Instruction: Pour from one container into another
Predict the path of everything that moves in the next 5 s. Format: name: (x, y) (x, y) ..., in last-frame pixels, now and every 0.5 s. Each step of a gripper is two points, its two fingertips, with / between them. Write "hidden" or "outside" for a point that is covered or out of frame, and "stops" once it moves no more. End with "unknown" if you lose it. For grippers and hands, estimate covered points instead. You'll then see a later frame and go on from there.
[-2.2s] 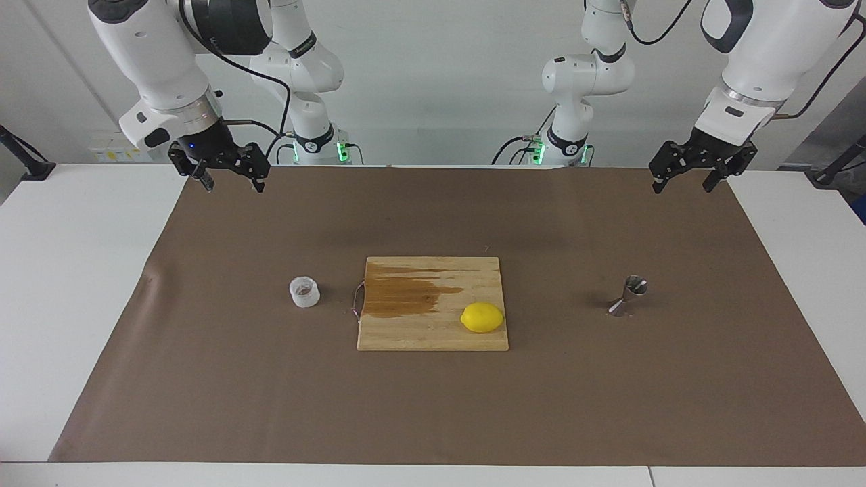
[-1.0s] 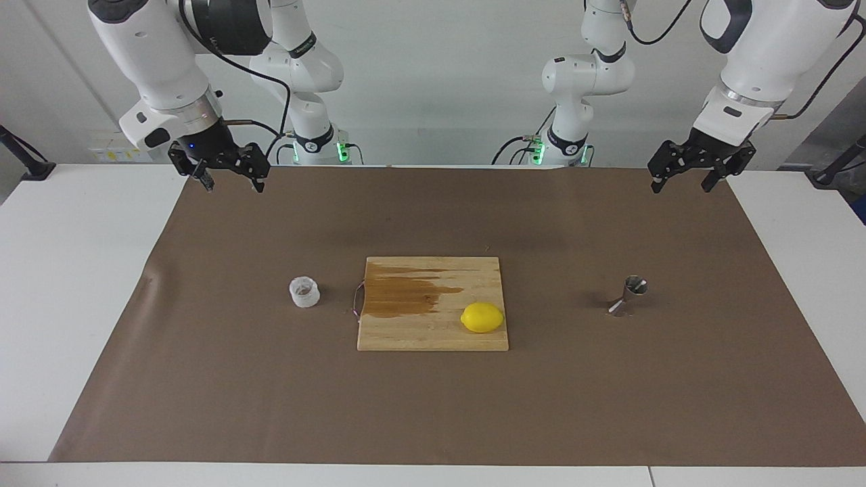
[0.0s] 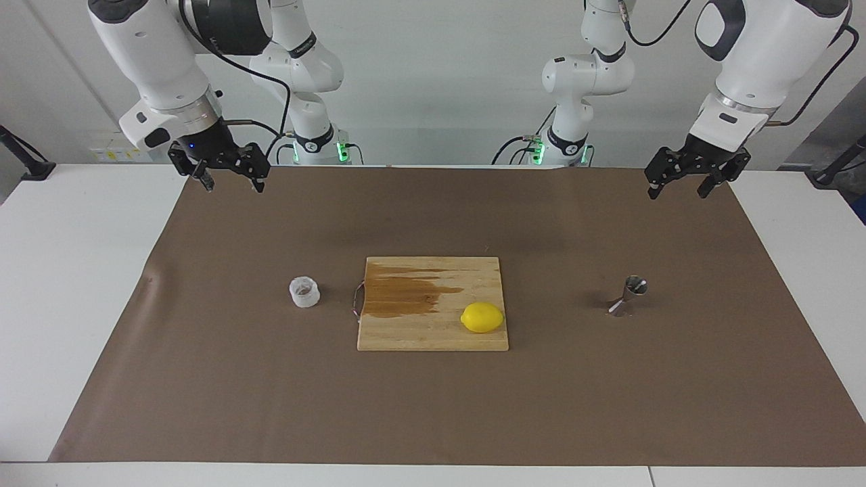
robot's left gripper: (654, 195)/(700, 194) (641, 213)/(677, 211) (635, 241)/(656, 228) (635, 264)/(644, 240) (631, 268)/(636, 240) (637, 277)/(638, 246) (638, 291)/(638, 259) (637, 294)/(637, 261) (636, 297)/(635, 262) stops

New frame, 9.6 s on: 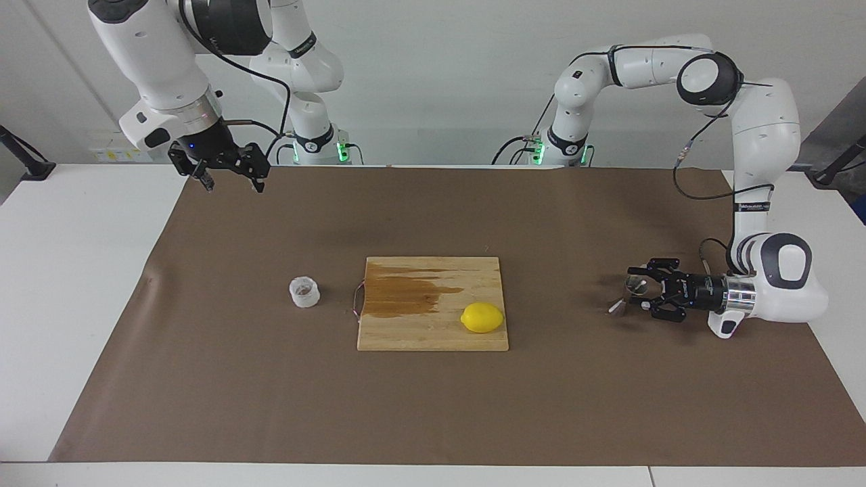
metal jigger: (628, 295) (627, 294) (626, 290) (627, 284) (628, 282) (629, 281) (627, 280) (623, 279) (599, 280) (561, 283) (523, 281)
robot's left gripper: (631, 300)/(630, 273) (631, 299)/(629, 273) (629, 296)/(628, 276) (627, 291)/(627, 280) (627, 290)/(627, 281) (626, 289)/(625, 281) (625, 289)/(625, 281) (622, 287)/(621, 279) (600, 286)/(600, 278) (560, 292)/(560, 284) (522, 292)/(522, 283)

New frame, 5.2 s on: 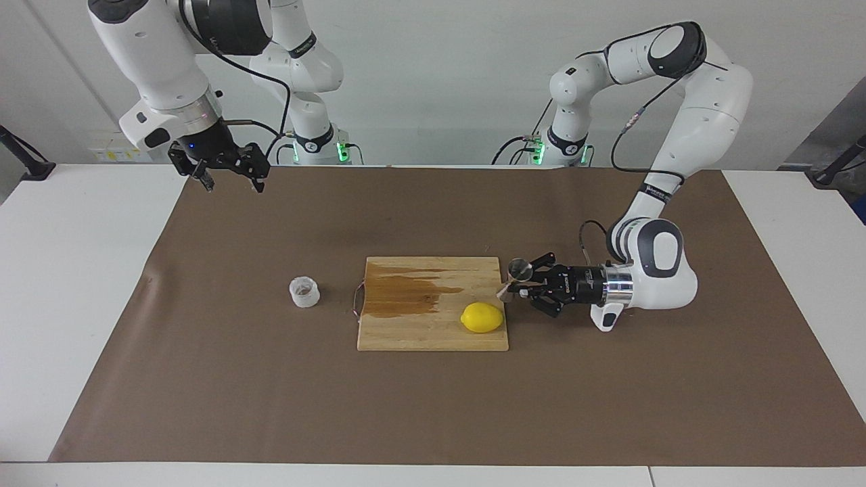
metal jigger: (511, 280) (464, 269) (428, 255) (413, 247) (411, 253) (411, 263) (414, 270) stops
robot's left gripper: (511, 289)/(511, 280) (467, 280)/(466, 271) (425, 266)/(424, 257) (410, 254)/(408, 246) (409, 261)/(406, 254) (412, 275)/(408, 268) (414, 278)/(410, 271) (416, 280)/(411, 273) stops

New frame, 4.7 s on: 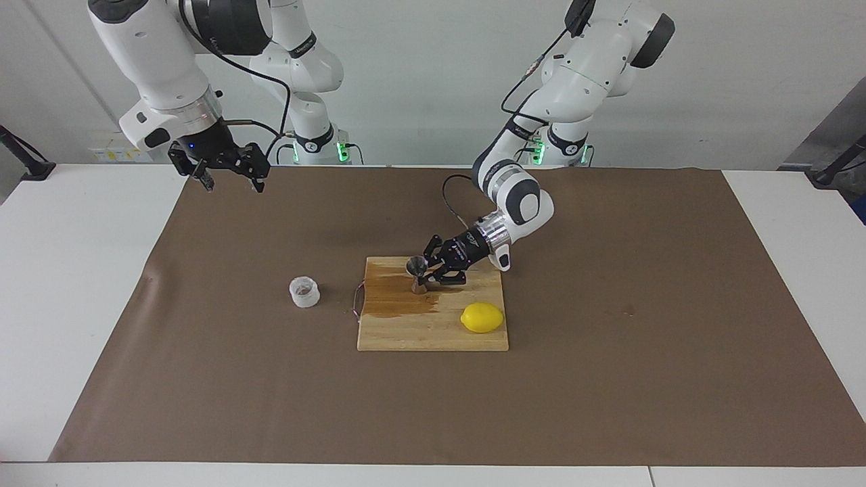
robot's left gripper: (417, 284)/(413, 277) (419, 286)/(412, 274) (429, 293)/(412, 266) (435, 296)/(417, 267) (436, 295)/(417, 266) (438, 290)/(419, 260) (422, 275)/(405, 244) (424, 268)/(407, 236) (457, 283)/(441, 251) (491, 295)/(483, 267) (514, 301)/(516, 278)

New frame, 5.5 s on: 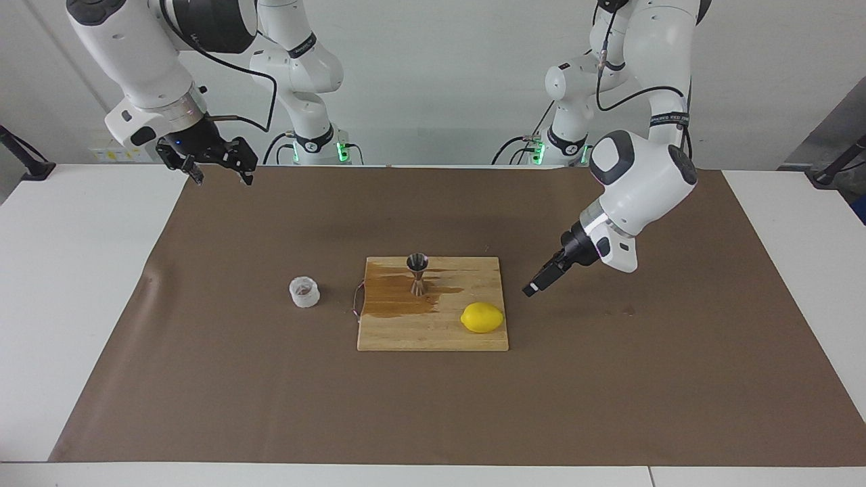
small translucent white cup: (304, 292) (304, 292) (304, 292) (304, 292) (304, 292) (304, 293) (304, 294) (313, 281) (343, 268) (367, 262) (377, 260)
robot's left gripper: (526, 292)/(541, 276) (539, 277)/(565, 265) (562, 240)/(595, 230) (626, 222)/(663, 215) (655, 198)/(697, 195) (662, 185)/(704, 181) (658, 203)/(701, 200) stops
robot's right gripper: (202, 180)/(248, 181) (180, 203)/(228, 186) (191, 252)/(222, 221) (248, 297)/(264, 262) (290, 311)/(300, 277) (306, 312)/(314, 279) (312, 311)/(316, 291) (318, 303)/(323, 285) (345, 282)/(354, 263) (365, 280)/(375, 263) (382, 274)/(391, 258)

